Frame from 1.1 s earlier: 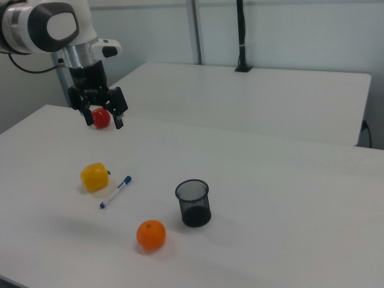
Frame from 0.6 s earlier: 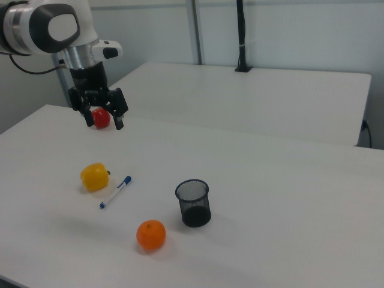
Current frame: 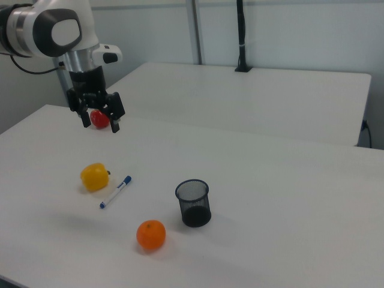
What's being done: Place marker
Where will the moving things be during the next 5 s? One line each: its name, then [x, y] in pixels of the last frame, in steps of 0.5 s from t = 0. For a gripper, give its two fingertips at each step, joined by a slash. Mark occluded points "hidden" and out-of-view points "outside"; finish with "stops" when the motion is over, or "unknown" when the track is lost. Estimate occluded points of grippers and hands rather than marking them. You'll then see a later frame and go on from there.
white marker with blue cap: [116, 192] [116, 192] [116, 192] [116, 192] [116, 192] [116, 192] [116, 192] [116, 189] [116, 183] [117, 171] [120, 153]
gripper: [116, 131]/[90, 126] [116, 133]/[94, 127] [125, 144]/[104, 138] [132, 171]/[112, 165] [134, 183]/[114, 177] [131, 185]/[115, 181] [129, 187]/[120, 185] [129, 186]/[124, 185] [129, 183]/[125, 182] [127, 164]/[123, 163] [133, 146]/[129, 145]

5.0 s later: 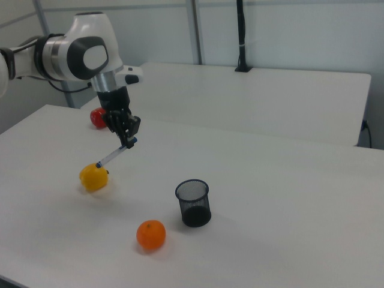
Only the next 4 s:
white marker with blue cap: [117, 153] [149, 153] [181, 154] [200, 161] [198, 177] [196, 194] stops
gripper: [131, 147]/[128, 146] [172, 151]/[168, 149] [206, 137]/[202, 136] [214, 149]/[209, 147] [214, 164]/[210, 163] [216, 169]/[207, 165] [217, 164]/[194, 155] [170, 138]/[147, 133] [126, 126]/[101, 122]

